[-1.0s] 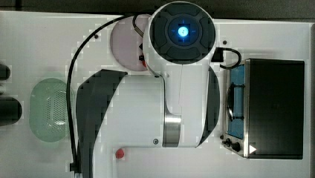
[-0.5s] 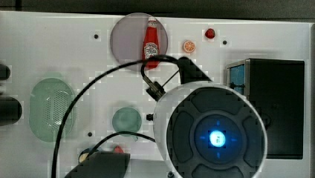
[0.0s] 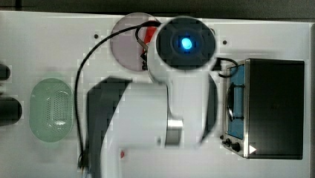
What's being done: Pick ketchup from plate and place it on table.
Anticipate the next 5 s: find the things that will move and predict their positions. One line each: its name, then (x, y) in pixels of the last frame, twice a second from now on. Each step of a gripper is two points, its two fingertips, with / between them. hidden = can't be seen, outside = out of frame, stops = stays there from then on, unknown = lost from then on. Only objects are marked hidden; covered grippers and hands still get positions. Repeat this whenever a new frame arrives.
red ketchup bottle: (151, 45) (151, 45) hidden hidden hidden (145, 42) (144, 39) (144, 31) (147, 13) (170, 41) (170, 58)
gripper: (176, 87)/(152, 66) (167, 82)/(146, 72) (165, 65)/(143, 60) (165, 56)/(144, 53) (163, 56)/(144, 54) (161, 49)/(143, 48) (157, 47)/(144, 47) (156, 51)/(142, 49) (162, 40)/(143, 37) (187, 69)/(166, 64) (187, 98)/(170, 93)

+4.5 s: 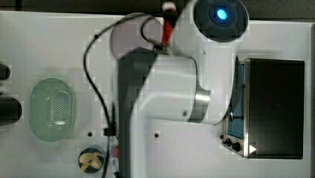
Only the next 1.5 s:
red ketchup bottle: (170, 41) (170, 58) (170, 75) (171, 92)
gripper: (186, 67)/(165, 62) (187, 97)/(171, 92) (182, 107)/(168, 102) (182, 102)/(167, 97)

